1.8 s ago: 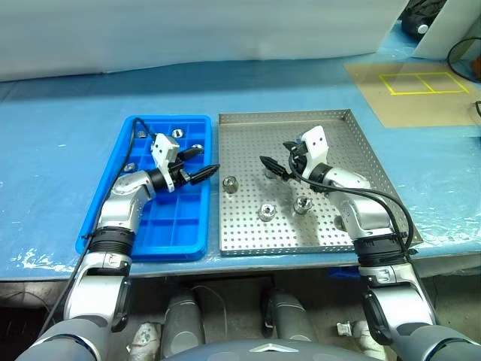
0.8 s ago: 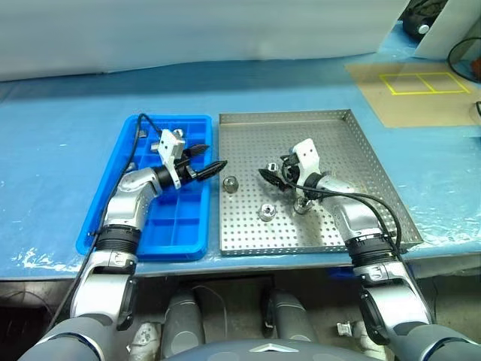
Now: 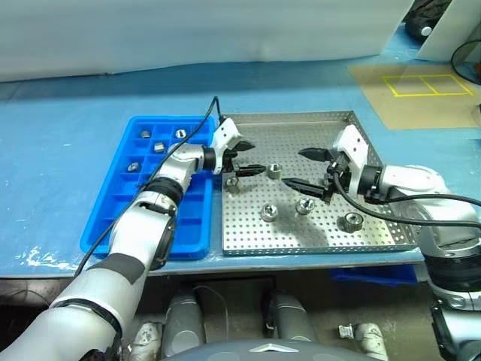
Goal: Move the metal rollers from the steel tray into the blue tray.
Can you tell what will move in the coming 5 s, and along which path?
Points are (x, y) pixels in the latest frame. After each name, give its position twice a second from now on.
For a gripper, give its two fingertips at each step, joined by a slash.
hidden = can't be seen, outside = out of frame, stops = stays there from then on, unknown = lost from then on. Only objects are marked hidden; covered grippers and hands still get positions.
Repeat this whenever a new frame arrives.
metal roller: (274, 171) (265, 170) (265, 170) (262, 169) (252, 156) (209, 156) (159, 166) (150, 180) (140, 193) (129, 202) (120, 209)
metal roller: (269, 213) (262, 211) (262, 212) (260, 212) (259, 212) (271, 214) (281, 216) (282, 215) (282, 215) (274, 214) (267, 212)
metal roller: (305, 206) (296, 203) (297, 203) (295, 203) (294, 202) (307, 208) (319, 211) (319, 211) (320, 211) (310, 208) (302, 206)
metal roller: (233, 185) (225, 185) (225, 187) (223, 187) (220, 187) (232, 185) (244, 184) (244, 184) (245, 184) hidden hidden
metal roller: (329, 180) (320, 175) (320, 175) (318, 174) (317, 173) hidden hidden hidden hidden hidden hidden
left gripper: (266, 168)/(256, 146) (274, 172)/(261, 150) (276, 183)/(263, 162) (273, 178)/(264, 164) (263, 163)/(255, 151) (220, 164)/(214, 150) (181, 169)/(172, 152) (189, 171)/(178, 149) (198, 173)/(184, 146) (226, 184)/(218, 156) (244, 203)/(242, 174)
right gripper: (281, 180)/(298, 153) (291, 191)/(312, 164) (292, 191)/(316, 166) (295, 187)/(320, 162) (280, 179)/(302, 154) (237, 175)/(248, 145) (212, 178)/(218, 146) (218, 178)/(224, 146) (225, 179)/(231, 147) (245, 180)/(257, 151) (262, 184)/(280, 158)

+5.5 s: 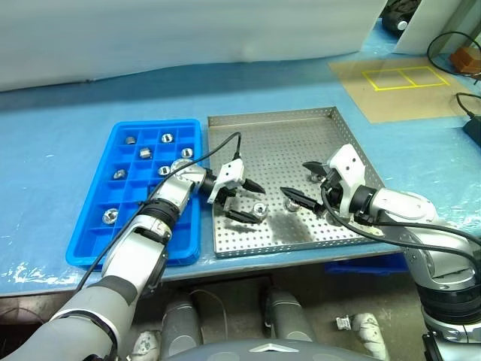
metal roller: (259, 211) (257, 210) (256, 209) (260, 209) (260, 209) (258, 208) (257, 204) (258, 185) (221, 178) (169, 180) (155, 173)
metal roller: (293, 203) (290, 202) (288, 201) (293, 203) (293, 203) (291, 203) (290, 202) (290, 202) (298, 204) (313, 210) (319, 213)
metal roller: hidden hidden hidden hidden hidden hidden hidden (216, 187) (223, 186) (239, 185) (245, 184)
left gripper: (262, 221)/(265, 193) (264, 219)/(266, 196) (264, 210)/(264, 193) (263, 208)/(262, 189) (271, 219)/(271, 193) (272, 225)/(273, 196) (269, 219)/(270, 198) (273, 195)/(272, 180) (238, 186)/(235, 171) (188, 185)/(179, 171) (174, 174)/(162, 164)
right gripper: (280, 187)/(302, 164) (281, 186)/(304, 163) (280, 184)/(303, 161) (272, 182)/(293, 159) (273, 185)/(294, 162) (278, 187)/(299, 164) (278, 186)/(301, 164) (272, 180)/(294, 156) (244, 173)/(261, 147) (214, 174)/(222, 145) (207, 176)/(213, 146)

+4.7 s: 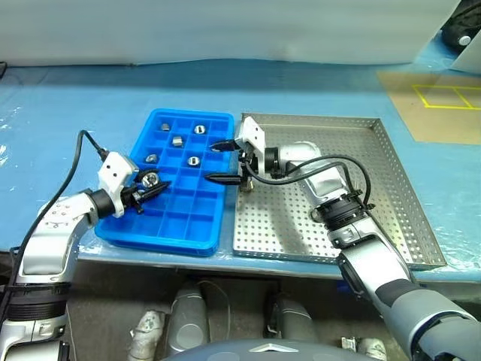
metal roller: hidden (138, 197) (137, 197) hidden hidden (111, 215) (106, 221) (101, 226) (96, 231) stops
metal roller: (150, 180) (158, 169) (164, 177) (162, 177) (149, 182) (138, 189) (132, 193) (127, 198) (123, 202) stops
metal roller: (319, 214) (318, 212) (317, 211) (316, 210) (304, 206) (294, 204) (289, 203) (284, 202) (282, 202) (282, 199) (277, 189)
metal roller: (246, 184) (245, 184) (243, 183) (242, 183) (230, 184) (221, 185) hidden hidden hidden hidden hidden
metal roller: hidden hidden hidden hidden hidden (318, 175) (313, 173) (307, 170) stops
left gripper: (171, 182)/(159, 170) (176, 169)/(164, 160) (191, 172)/(175, 155) (224, 162)/(210, 138) (261, 171)/(251, 144) (295, 188)/(289, 159) (294, 198)/(289, 169) (292, 207)/(288, 179) (289, 214)/(286, 186) (291, 211)/(287, 190) (288, 199)/(283, 181)
right gripper: (204, 177)/(209, 147) (210, 175)/(216, 145) (218, 175)/(225, 146) (235, 172)/(247, 144) (258, 179)/(274, 154) (281, 193)/(303, 171) (297, 191)/(322, 170) (313, 190)/(340, 169) (325, 188)/(355, 168) (325, 187)/(355, 169) (317, 185)/(345, 166)

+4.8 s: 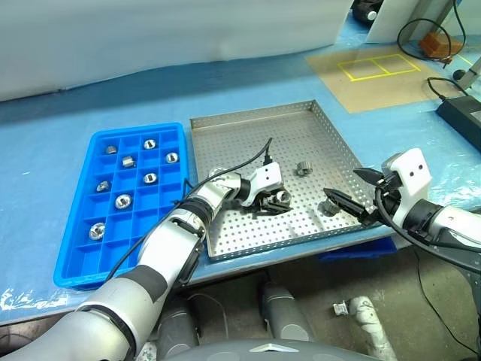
metal roller: (97, 231) (96, 231) (108, 222) (131, 204) (138, 199) (138, 198) (138, 197) (135, 198) hidden hidden hidden
metal roller: (123, 202) (122, 202) (134, 195) (158, 181) (165, 177) (165, 177) (165, 176) (162, 177) hidden hidden hidden
metal roller: (282, 199) (270, 174) (235, 160) (175, 175) (144, 201) (148, 212) (150, 222) (142, 229) (140, 230) (141, 226) (141, 225)
metal roller: hidden hidden (219, 187) (239, 185) (245, 184) (245, 184) (244, 183) (237, 183) (233, 182) stops
metal roller: (304, 168) (303, 168) (303, 168) hidden hidden hidden hidden hidden hidden hidden (332, 180)
left gripper: (292, 208)/(287, 190) (281, 184)/(277, 167) (246, 170)/(242, 153) (187, 183)/(179, 166) (160, 208)/(148, 191) (163, 212)/(149, 189) (176, 204)/(160, 176) (215, 179)/(204, 151) (221, 194)/(212, 167) (212, 198)/(203, 170) (210, 198)/(201, 170)
right gripper: (323, 189)/(352, 170) (307, 180)/(334, 160) (274, 172)/(295, 148) (226, 172)/(236, 143) (203, 180)/(206, 149) (203, 184)/(205, 152) (209, 183)/(213, 152) (231, 173)/(241, 146) (232, 182)/(244, 159) (224, 186)/(237, 165) (222, 186)/(235, 165)

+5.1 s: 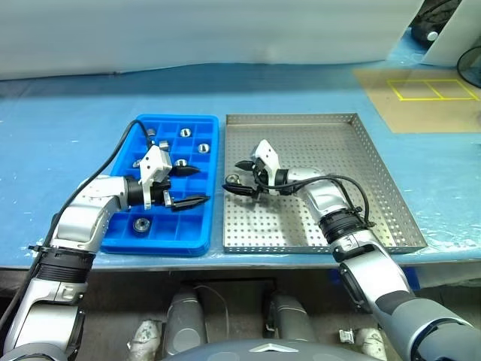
metal roller: hidden hidden hidden hidden (123, 205) (130, 200) (137, 196) (144, 193) (136, 197) hidden (106, 216)
metal roller: hidden hidden hidden hidden (151, 181) (157, 179) (164, 176) (171, 174) hidden hidden hidden
metal roller: (141, 225) (140, 226) (140, 226) (140, 226) (139, 227) (144, 224) (151, 220) (157, 217) (150, 221) hidden hidden
metal roller: (233, 182) (232, 183) (232, 183) (235, 179) (237, 167) (198, 174) (189, 184) (191, 195) (183, 200) (168, 206) (159, 210)
metal roller: (332, 180) (332, 179) (331, 179) (332, 180) hidden (341, 184) (348, 187) (355, 190) (345, 186) hidden (314, 172)
left gripper: (210, 198)/(201, 170) (210, 198)/(200, 171) (209, 199)/(199, 171) (208, 200)/(199, 173) (200, 197)/(191, 168) (170, 204)/(156, 175) (163, 207)/(145, 179) (163, 209)/(142, 181) (190, 194)/(176, 167) (235, 182)/(228, 154) (254, 189)/(251, 160)
right gripper: (222, 186)/(234, 165) (225, 192)/(237, 172) (225, 192)/(236, 173) (228, 185)/(235, 172) (230, 175)/(237, 161) (193, 184)/(199, 165) (182, 191)/(187, 168) (181, 197)/(185, 169) (218, 178)/(227, 152) (264, 163)/(281, 143) (290, 169)/(311, 155)

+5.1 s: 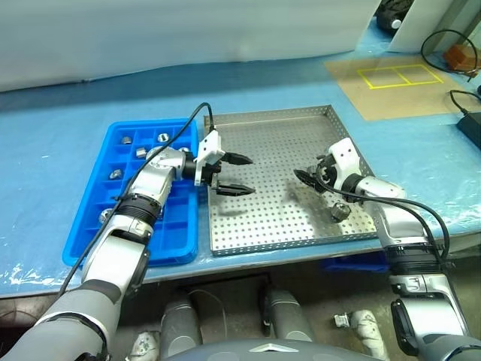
metal roller: (106, 216) (108, 214) hidden (113, 211) (121, 206) (129, 202) (137, 197) hidden (110, 214) (104, 219) (102, 221)
metal roller: hidden hidden hidden (139, 187) hidden hidden (163, 176) hidden hidden (131, 192) (129, 194)
metal roller: hidden hidden hidden (129, 235) (137, 229) (143, 225) (150, 220) (141, 226) hidden hidden (119, 244)
metal roller: (158, 211) (159, 208) (159, 210) (162, 209) (171, 204) (177, 202) (184, 199) (175, 203) hidden hidden hidden
metal roller: (314, 172) (316, 172) (314, 172) (265, 154) hidden hidden hidden (193, 180) (182, 187) hidden hidden
left gripper: (256, 191)/(253, 162) (248, 193)/(245, 165) (244, 191)/(241, 163) (214, 185)/(207, 157) (195, 187)/(185, 159) (188, 192)/(175, 164) (180, 196)/(165, 168) (221, 187)/(212, 158) (262, 190)/(259, 161) (275, 200)/(274, 170) (280, 202)/(280, 172)
right gripper: (294, 170)/(316, 157) (299, 172)/(319, 162) (300, 173)/(316, 164) (249, 158)/(260, 147) (219, 162)/(228, 146) (208, 171)/(216, 150) (198, 180)/(205, 153) (237, 165)/(252, 141) (276, 164)/(300, 144) (301, 176)/(328, 159) (311, 183)/(340, 168)

